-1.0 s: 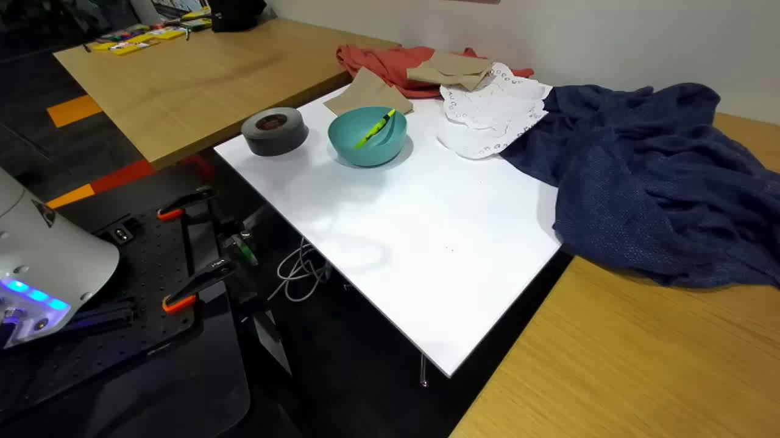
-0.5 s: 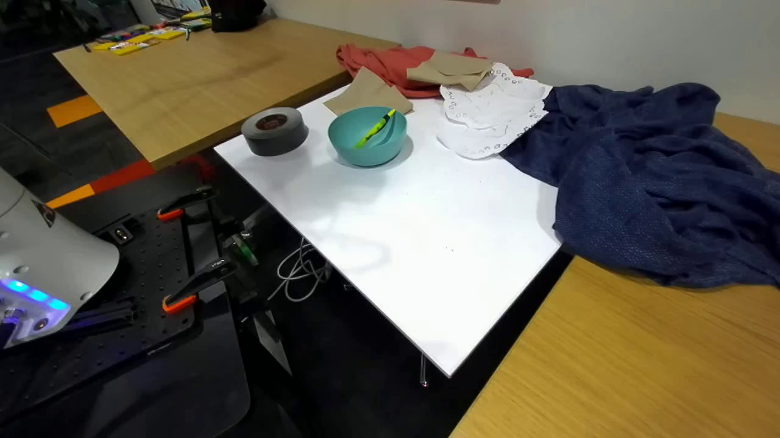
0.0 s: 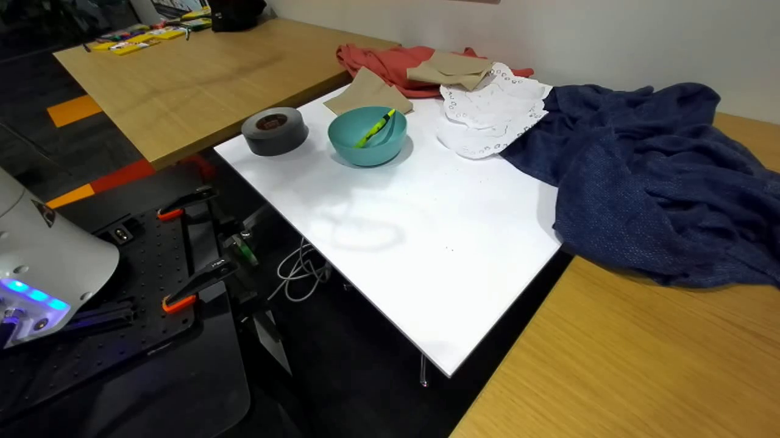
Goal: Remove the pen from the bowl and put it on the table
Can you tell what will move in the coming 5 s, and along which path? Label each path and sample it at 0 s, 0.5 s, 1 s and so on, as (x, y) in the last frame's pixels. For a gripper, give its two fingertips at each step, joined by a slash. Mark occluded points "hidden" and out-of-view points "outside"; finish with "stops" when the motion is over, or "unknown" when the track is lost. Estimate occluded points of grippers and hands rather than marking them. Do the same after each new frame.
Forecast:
yellow-green highlighter pen: (374, 129) (374, 129) (374, 129) (374, 129) (374, 129) (374, 129) (374, 129) (374, 130) (381, 110) (390, 85) (399, 67)
gripper: outside outside (340, 23)/(316, 10) (359, 70)/(335, 55) (375, 96)/(350, 83) (382, 117)/(357, 104) (389, 130)/(364, 117) (390, 139)/(371, 129) (385, 135)/(381, 133) (393, 108)/(389, 106) (412, 59)/(408, 57)

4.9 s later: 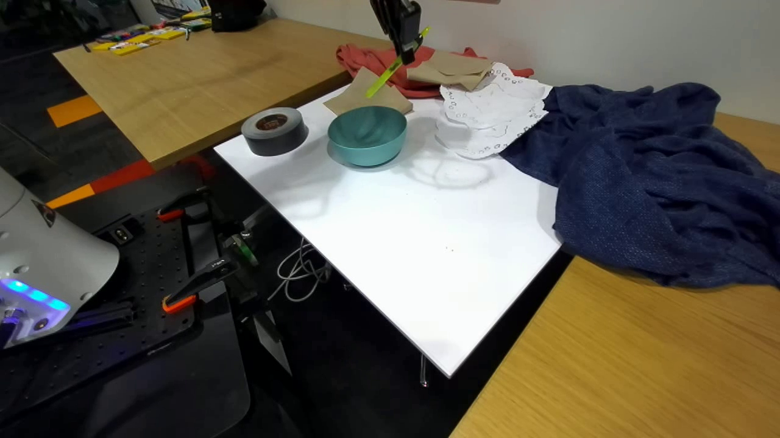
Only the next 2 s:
yellow-green highlighter pen: (397, 63) (407, 88) (403, 131) (391, 169) (390, 189)
gripper: (409, 61)/(405, 59) (423, 83)/(420, 80) (416, 133)/(414, 129) (402, 172)/(401, 168) (399, 186)/(396, 171)

